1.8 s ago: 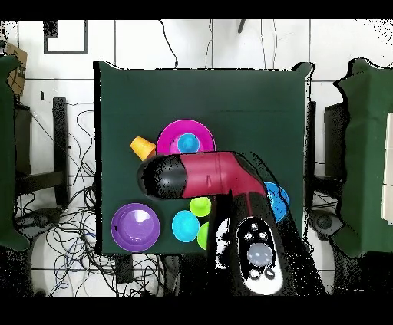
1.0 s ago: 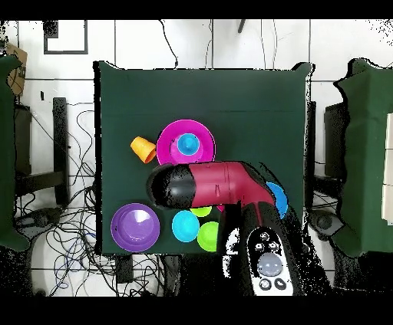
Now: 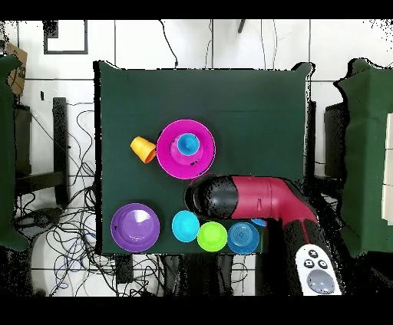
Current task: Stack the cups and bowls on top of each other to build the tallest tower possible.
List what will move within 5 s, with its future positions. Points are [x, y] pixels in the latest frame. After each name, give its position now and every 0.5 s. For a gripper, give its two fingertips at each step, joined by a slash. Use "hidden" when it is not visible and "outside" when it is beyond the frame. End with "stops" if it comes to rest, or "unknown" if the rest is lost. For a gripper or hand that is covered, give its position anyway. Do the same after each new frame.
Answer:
gripper: [219, 189]/[222, 202] [223, 185]/[227, 197] [218, 168]/[222, 181] [218, 151]/[222, 163] [230, 142]/[235, 155] [253, 142]/[260, 155] [237, 145]/[245, 157] [219, 148]/[228, 158] [226, 156]/[234, 165] [234, 167]/[241, 177] [234, 173]/[241, 182]

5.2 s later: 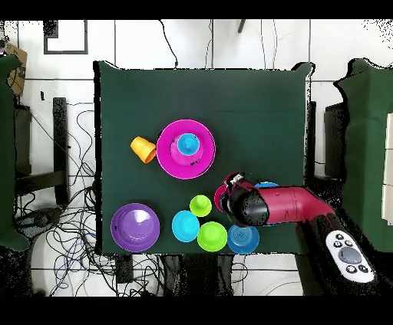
large blue bowl: [266, 204] [266, 204] [266, 204] [267, 204] [268, 205] [282, 209] [285, 210] stops
gripper: [235, 176]/[243, 185] [258, 181]/[264, 191] [274, 187]/[281, 197] [245, 183]/[252, 191] [234, 184]/[241, 192] [250, 188]/[257, 197] [260, 188]/[266, 197] [264, 187]/[271, 196] [258, 192]/[265, 201] [255, 197]/[262, 206] [260, 202]/[267, 211]

